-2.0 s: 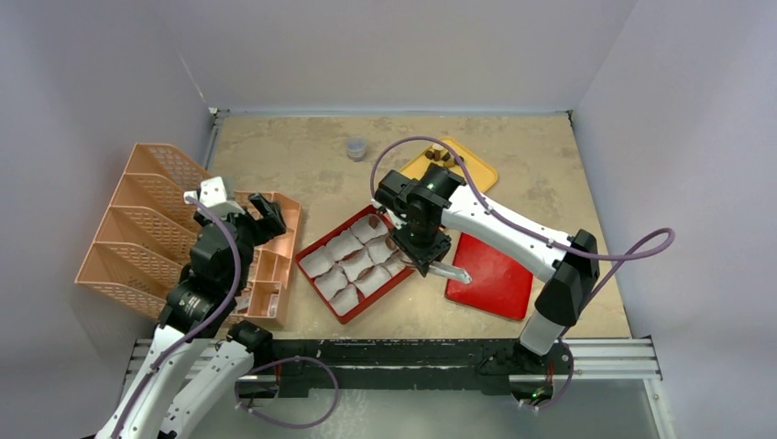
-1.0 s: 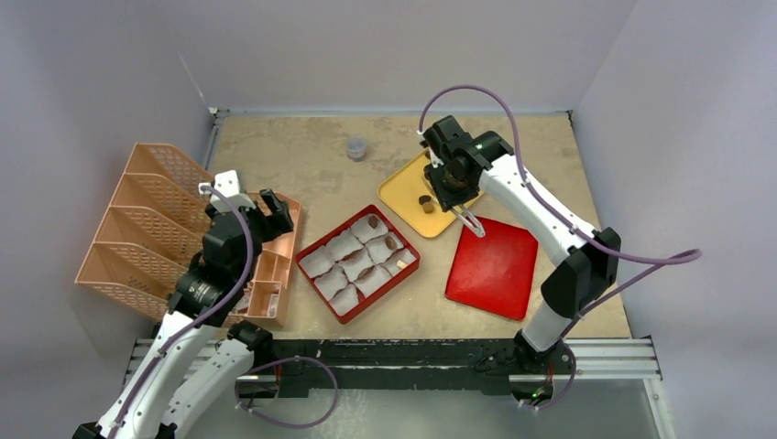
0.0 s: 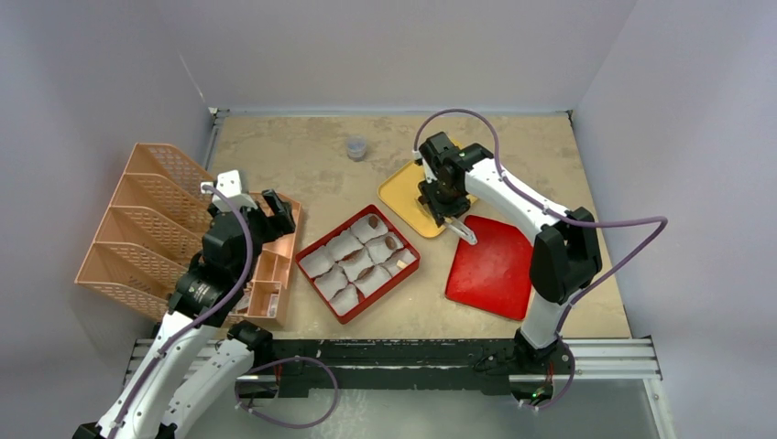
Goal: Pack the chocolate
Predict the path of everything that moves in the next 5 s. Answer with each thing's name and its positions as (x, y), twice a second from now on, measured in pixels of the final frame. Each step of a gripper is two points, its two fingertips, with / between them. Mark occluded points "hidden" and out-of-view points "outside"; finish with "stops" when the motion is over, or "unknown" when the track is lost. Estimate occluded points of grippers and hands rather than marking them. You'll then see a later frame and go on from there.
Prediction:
metal tongs: (447, 221) (450, 230) (445, 227) (418, 239) (390, 252) (375, 258) (377, 259) (378, 260) (384, 254) (420, 231) (441, 219)
caramel-coloured chocolate: hidden hidden (419, 204) (386, 217) (353, 231) (337, 238) (340, 241) (344, 251) (333, 250) stops
robot's right gripper: (440, 223)/(452, 218) (443, 232)/(453, 227) (441, 220)/(451, 216) (409, 222)/(419, 217) (376, 252)/(384, 245) (367, 260)/(375, 253) (369, 260)/(377, 253) (369, 260)/(379, 251) (371, 257)/(380, 249) (405, 229)/(416, 222) (435, 218)/(448, 213)

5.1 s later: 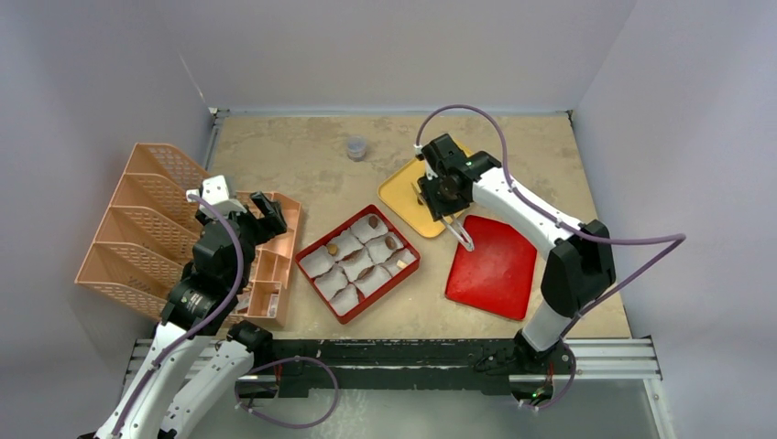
metal tongs: (443, 218) (443, 220) (443, 221) (444, 223) (444, 217) (417, 244) (400, 270) stops
dark round chocolate: (421, 200) (421, 200) (421, 200) (422, 199) (415, 187) (379, 218) (360, 253) (362, 259) stops
robot's right gripper: (436, 217)/(449, 212) (434, 218)/(447, 213) (437, 220)/(446, 216) (438, 221)/(447, 217) (438, 211)/(448, 207) (405, 246)/(413, 239) (391, 273)/(399, 265) (390, 278)/(398, 270) stops

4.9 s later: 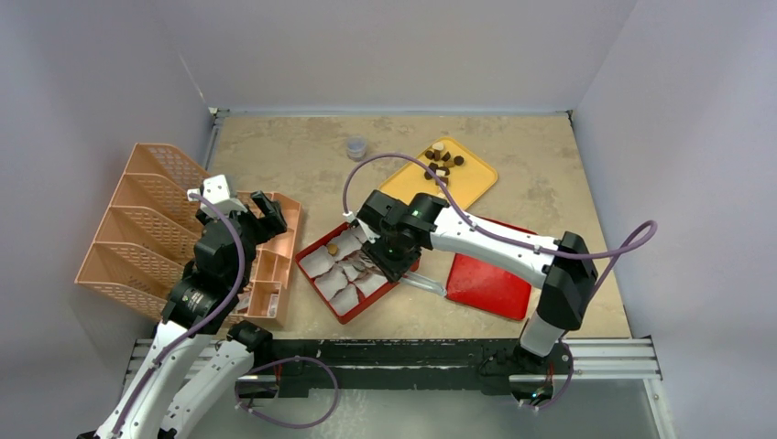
metal tongs: (401, 274) (403, 274) (405, 269) (425, 241) (453, 213) (458, 214) (452, 220) (449, 222) (450, 221) (447, 222) (438, 225)
white chocolate: (441, 195) hidden hidden hidden hidden (438, 198) (437, 198) hidden hidden hidden (419, 200)
robot's right gripper: (391, 280)/(400, 270) (397, 280)/(404, 271) (397, 276)/(404, 267) (413, 240)/(421, 233) (449, 213)/(460, 209) (451, 217)/(463, 213) (445, 222)/(458, 218) (442, 222)/(455, 218) (446, 221)/(458, 218) (445, 221)/(457, 218) (432, 225)/(445, 221)

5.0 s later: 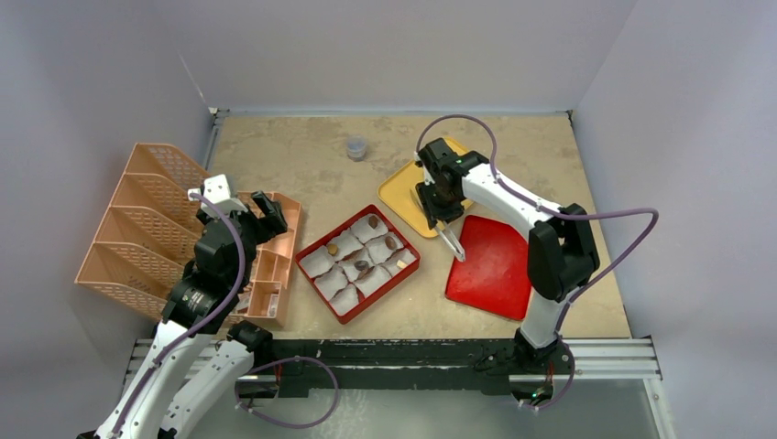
metal tongs: (437, 226) (439, 224) (440, 222) (438, 226) (419, 258) (416, 281) (416, 287) (416, 289) (416, 289) (412, 269) (447, 227)
white chocolate: (419, 200) (419, 197) (419, 193) (412, 197) (377, 232) (369, 262) (367, 273) (367, 277) (365, 285) stops
robot's right gripper: (432, 226)/(445, 222) (431, 229)/(442, 225) (434, 228)/(443, 225) (434, 221)/(443, 217) (409, 256)/(417, 249) (405, 284)/(411, 276) (409, 293)/(415, 285) (409, 293)/(415, 285) (410, 293)/(417, 284) (405, 274)/(412, 265) (440, 226)/(451, 220)

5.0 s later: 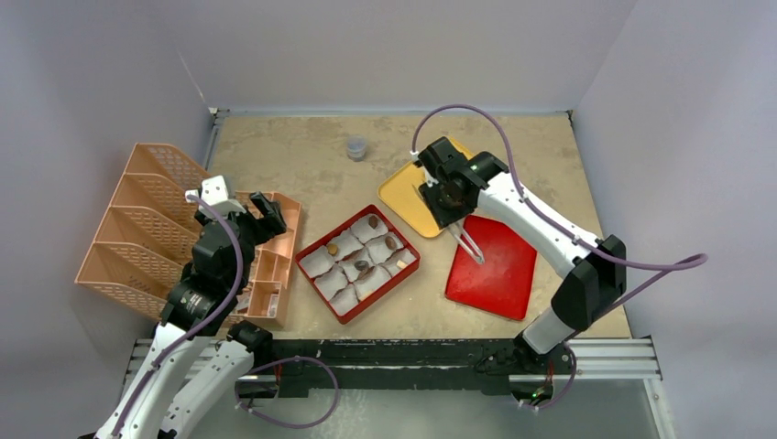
metal tongs: (449, 224) (455, 212) (453, 213) (452, 213) (452, 212) (448, 210) (407, 234) (376, 262) (365, 269) stops
cream round chocolate: hidden hidden hidden hidden hidden (422, 177) (367, 203) (332, 235) (320, 246) (321, 250) (323, 253)
robot's right gripper: (442, 224)/(454, 218) (449, 213)/(461, 208) (446, 213)/(459, 208) (447, 213)/(457, 210) (447, 213)/(455, 209) (445, 205)/(454, 202) (400, 235)/(407, 229) (368, 267)/(374, 261) (357, 273)/(363, 266) stops

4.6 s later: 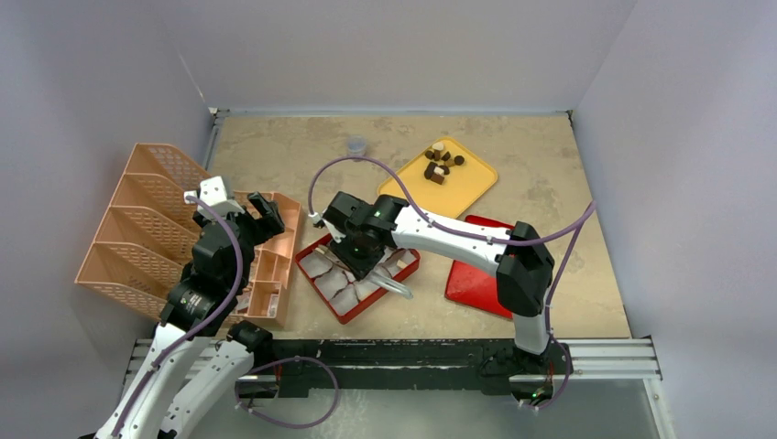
metal tongs: (364, 270) (364, 270) (380, 251) (441, 210) (465, 205) (461, 206) (458, 209) (455, 207) (455, 207) (449, 210) (426, 223)
brown square chocolate: (438, 178) (438, 178) (438, 178) hidden (438, 178) (438, 178) (435, 178) (431, 176) (431, 175) (422, 177) (391, 189)
robot's right gripper: (358, 276)/(364, 269) (357, 276)/(365, 267) (373, 252)/(381, 244) (435, 207)/(446, 202) (456, 203)/(468, 199) (454, 208)/(466, 204) (451, 210)/(463, 206) (448, 206)/(460, 202) (448, 207)/(458, 203) (448, 209)/(458, 205) (423, 220)/(434, 214)

